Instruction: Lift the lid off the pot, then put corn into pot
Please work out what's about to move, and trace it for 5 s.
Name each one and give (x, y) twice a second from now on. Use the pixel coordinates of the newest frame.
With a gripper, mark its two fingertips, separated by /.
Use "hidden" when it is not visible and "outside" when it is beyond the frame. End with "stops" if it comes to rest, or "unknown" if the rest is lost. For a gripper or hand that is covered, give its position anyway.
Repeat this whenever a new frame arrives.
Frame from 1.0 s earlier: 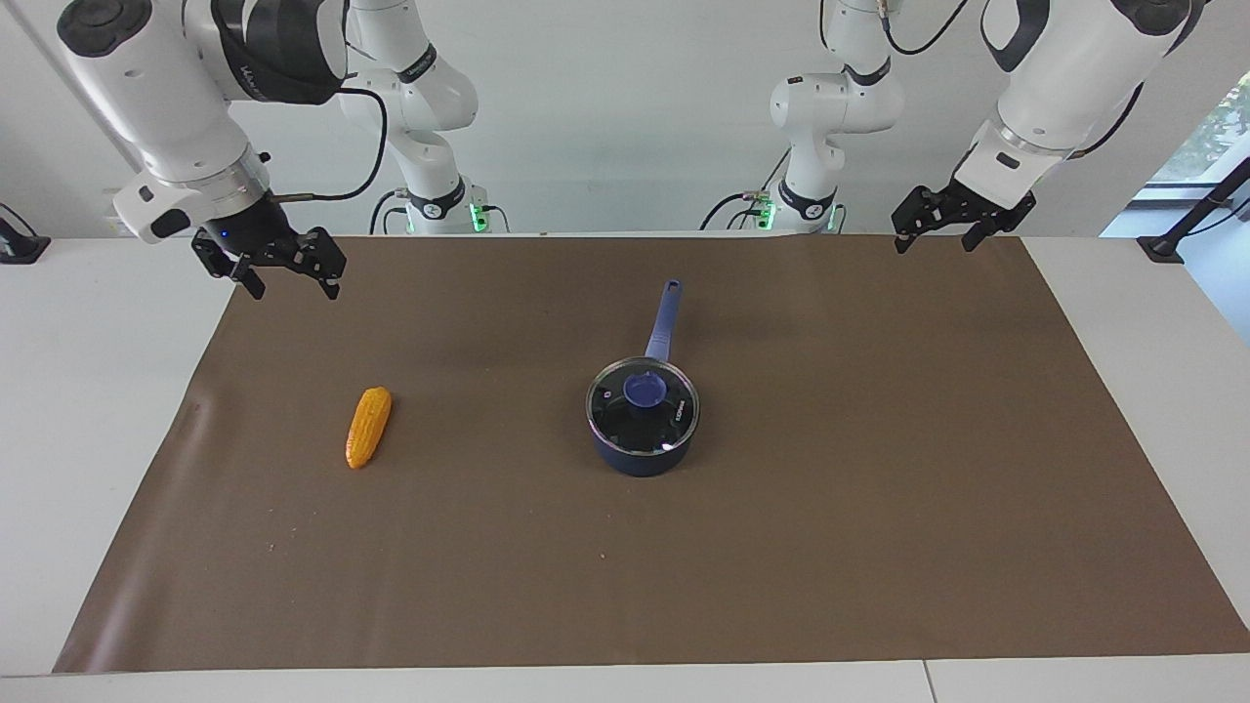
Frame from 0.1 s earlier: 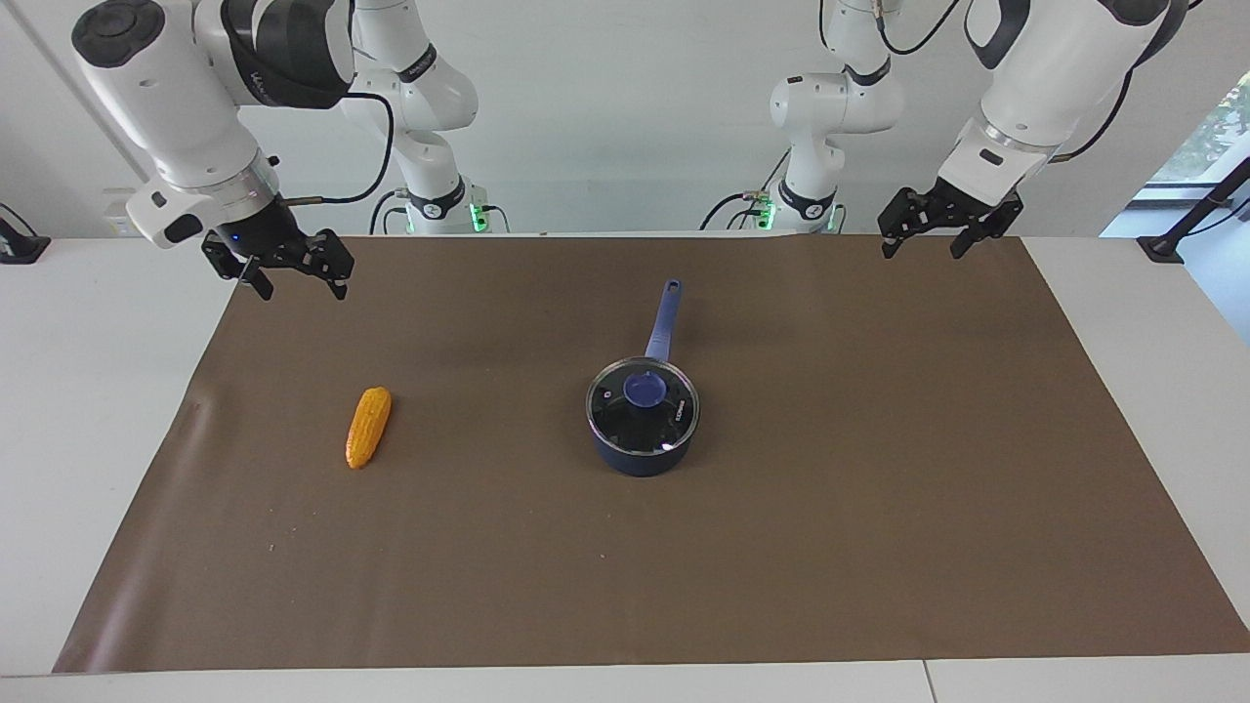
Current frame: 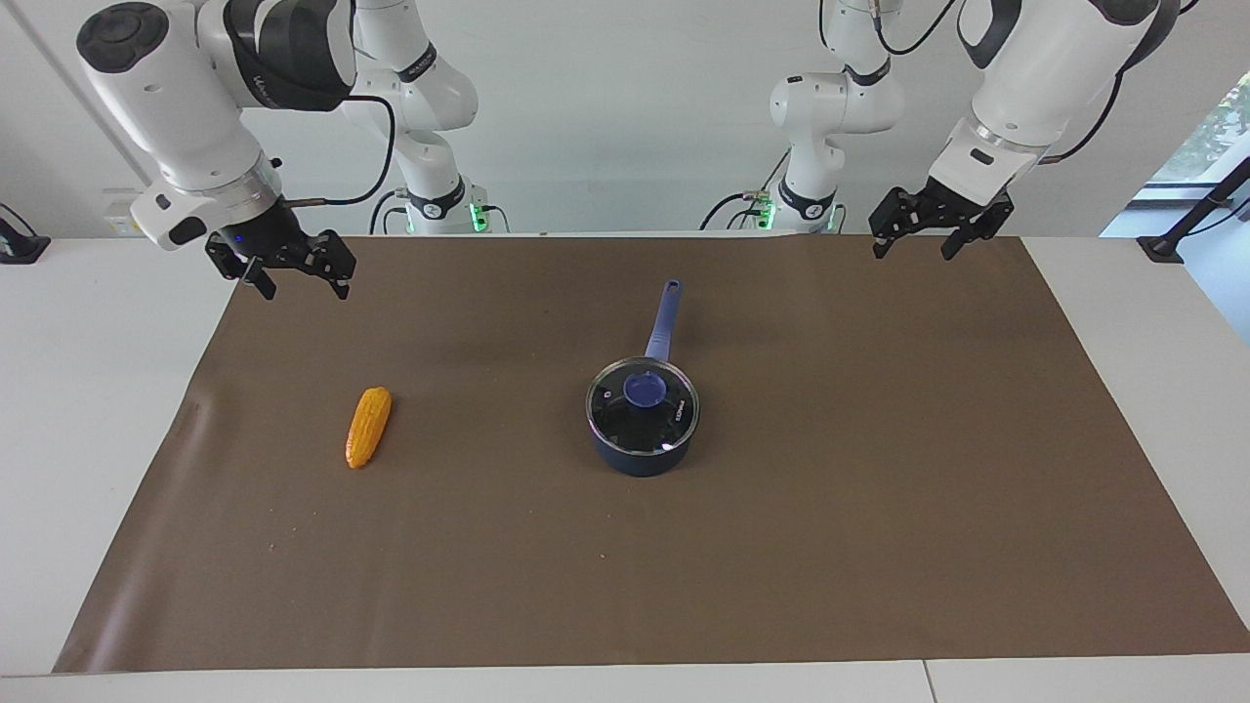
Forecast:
yellow corn cob: (367, 426) (367, 426) (367, 426) (367, 426) (367, 427) (375, 424) (385, 424) (389, 426) (389, 426) (393, 426) (428, 419)
glass lid with blue knob: (643, 404) (643, 404) (643, 404) (643, 404) (643, 404) (643, 404) (643, 404) (643, 404) (643, 404) (646, 393) (767, 374)
robot's left gripper: (880, 254)/(944, 254) (759, 299)/(821, 299) (656, 340)/(715, 342) (618, 367)/(676, 365) (615, 379)/(673, 372) (615, 396)/(672, 386) (616, 399)/(671, 389) (621, 403)/(669, 395) (625, 404)/(664, 397) (625, 393)/(665, 386) (741, 363)/(783, 354)
robot's right gripper: (274, 295)/(341, 295) (324, 351)/(386, 352) (340, 404)/(388, 405) (350, 415)/(393, 415) (359, 421)/(382, 420) (364, 410)/(389, 409) (379, 410)/(404, 409) (379, 411)/(404, 410) (379, 411)/(404, 410) (384, 410)/(409, 409) (407, 403)/(433, 403)

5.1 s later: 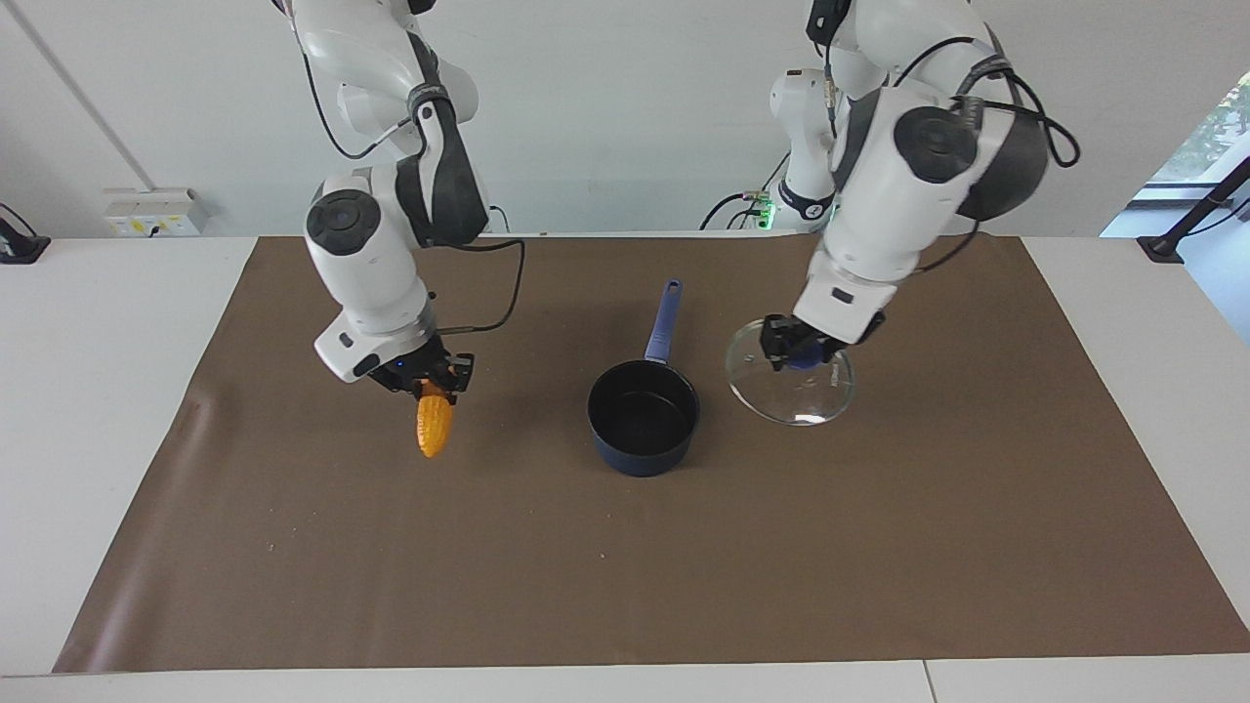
yellow corn cob: (434, 418) (600, 398) (642, 417) stops
glass lid with blue knob: (789, 371) (926, 395) (932, 402) (925, 403) stops
robot's left gripper: (775, 366)/(819, 358) (929, 392)/(969, 389) (929, 402)/(965, 398) (924, 401)/(958, 397) (919, 404)/(952, 400) (915, 402)/(963, 400) (905, 362)/(966, 361) (913, 250)/(978, 247) stops
robot's right gripper: (424, 401)/(450, 401) (592, 384)/(619, 383) (629, 409)/(654, 409) (609, 406)/(664, 406) (486, 383)/(552, 385) (254, 291)/(332, 289) (235, 278)/(307, 273) (223, 280)/(297, 276) (218, 280)/(291, 276) (207, 278)/(280, 276) (209, 277)/(281, 277)

